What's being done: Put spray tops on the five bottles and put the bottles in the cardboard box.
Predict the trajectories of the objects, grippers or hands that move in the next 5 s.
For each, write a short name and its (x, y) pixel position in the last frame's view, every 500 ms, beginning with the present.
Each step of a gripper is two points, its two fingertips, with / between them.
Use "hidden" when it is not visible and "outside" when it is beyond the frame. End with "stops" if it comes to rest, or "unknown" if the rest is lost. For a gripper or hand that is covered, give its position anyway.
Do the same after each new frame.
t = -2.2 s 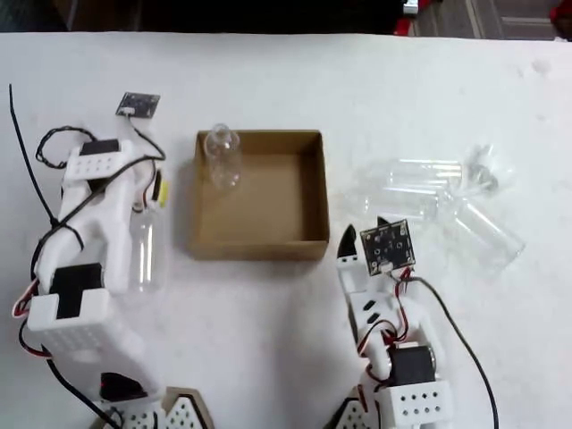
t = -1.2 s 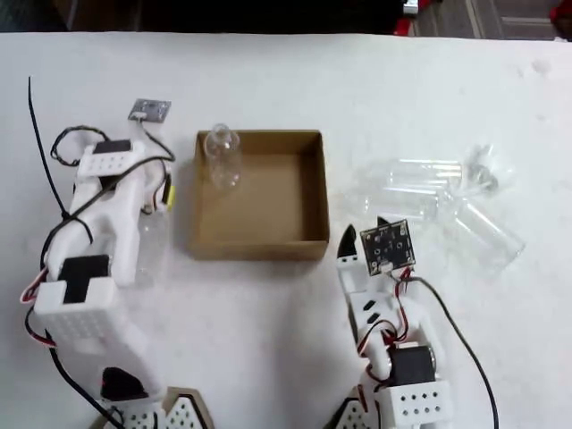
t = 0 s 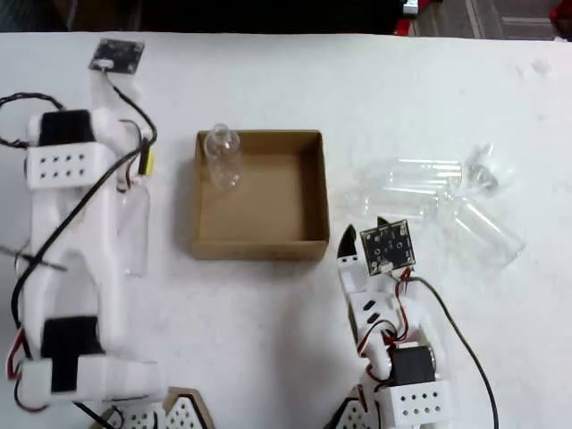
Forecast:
clear plastic bottle: (131, 217) (179, 198) (216, 186) (213, 198) (215, 203) (217, 206) (216, 207) (215, 208) (216, 213) stops
left gripper: (125, 164)/(148, 164) (164, 141)/(188, 144) (198, 127)/(221, 133) (206, 152)/(227, 156) (212, 160)/(231, 165) (216, 164)/(235, 171) (214, 165)/(233, 171) (208, 165)/(228, 171) (211, 169)/(232, 173) (182, 173)/(209, 174) (154, 177)/(185, 175)
right gripper: (351, 223)/(379, 215) (356, 223)/(384, 216) (360, 223)/(388, 216) (360, 223)/(388, 216) (361, 223)/(389, 216) (363, 223)/(390, 216) (367, 222)/(396, 217) stops

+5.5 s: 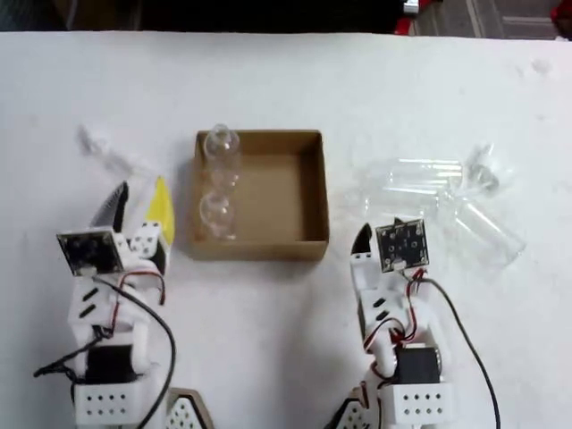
left gripper: (125, 181)/(161, 175) (136, 179)/(173, 177) (145, 179)/(182, 178) (150, 181)/(187, 180) (152, 181)/(189, 181) stops
right gripper: (367, 222)/(396, 217) (382, 214)/(412, 211) (395, 207)/(425, 204) (404, 200)/(436, 194) (407, 177)/(443, 168) (379, 188)/(393, 161) (367, 202)/(371, 169) (362, 212)/(362, 179) (367, 214)/(366, 182) (368, 218)/(368, 187) (368, 214)/(368, 191)

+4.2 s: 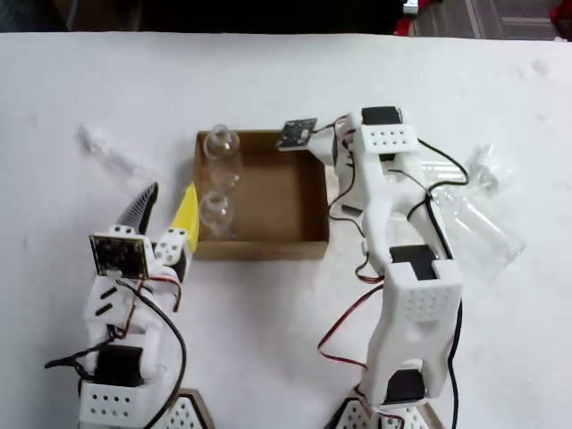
clear plastic bottle: (395, 204) (398, 204) (401, 201) (406, 182) hidden hidden (261, 170) (269, 150) (274, 134) (267, 134) (264, 145)
right gripper: (371, 214)/(371, 181) (368, 218)/(368, 189) (369, 211)/(369, 192) (371, 187)/(373, 169) (370, 130)/(381, 114) (294, 103)/(313, 91) (226, 114)/(252, 100) (236, 102)/(260, 91) (252, 86)/(273, 80) (246, 87)/(265, 80) (244, 102)/(263, 95)

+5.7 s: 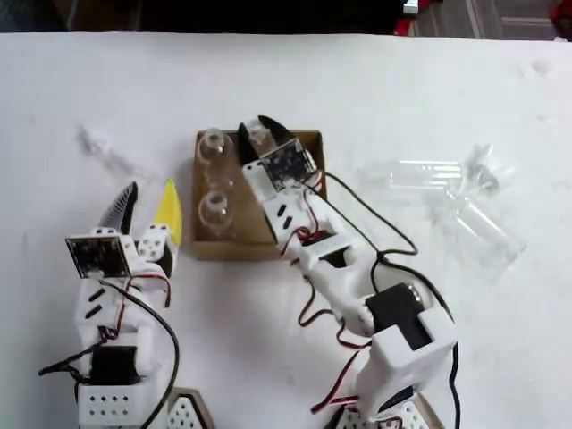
clear plastic bottle: (259, 160) (260, 159) (261, 156) (264, 150) (264, 148) (258, 148) stops
right gripper: (241, 122)/(259, 115) (246, 120)/(264, 114) (252, 114)/(269, 111) (258, 104)/(274, 104) (254, 105)/(271, 104) (244, 106)/(260, 103) (236, 108)/(252, 105) (242, 105)/(270, 98) (256, 64)/(290, 58) (411, 87)/(450, 89) (404, 159)/(431, 137)

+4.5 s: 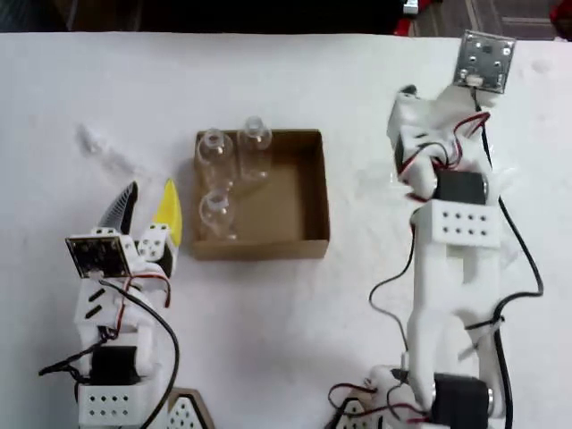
clear plastic bottle: (415, 174) (415, 174) (415, 174) (418, 178) (421, 181) (422, 181) (423, 181) (424, 181) (426, 181) (428, 182) (435, 176)
clear plastic bottle: (485, 230) (485, 230) (485, 230) (484, 232) (482, 235) (482, 235) (483, 234) (483, 234) (483, 234) (484, 237) (484, 244)
right gripper: (411, 87)/(450, 89) (404, 159)/(431, 137) (396, 179)/(416, 154) (393, 186)/(408, 159) (391, 193)/(399, 164) (392, 191)/(399, 162) (395, 193)/(397, 163) (397, 195)/(397, 166) (401, 195)/(402, 166) (401, 193)/(402, 169) (402, 182)/(405, 165)

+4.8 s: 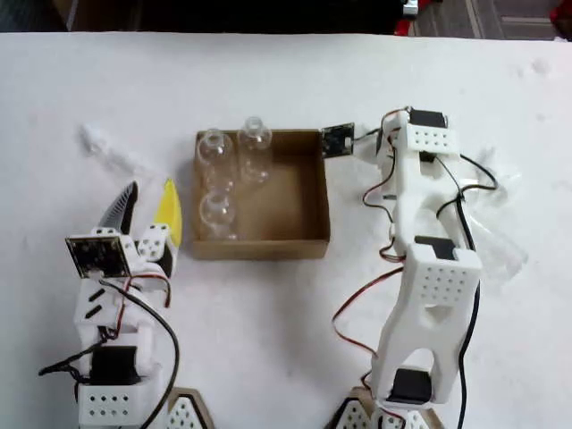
clear plastic bottle: (432, 182) (441, 167) (436, 160) (425, 160) (411, 162) (395, 164) (367, 174) (340, 176) (332, 177) (318, 171) (305, 145)
right gripper: (400, 192)/(401, 175) (405, 166)/(410, 150) (403, 141)/(415, 128) (398, 123)/(415, 114) (393, 110)/(414, 105) (385, 107)/(407, 105) (347, 109)/(372, 106) (312, 109)/(339, 105) (318, 111)/(343, 110) (308, 120)/(331, 115) (294, 97)/(314, 95)

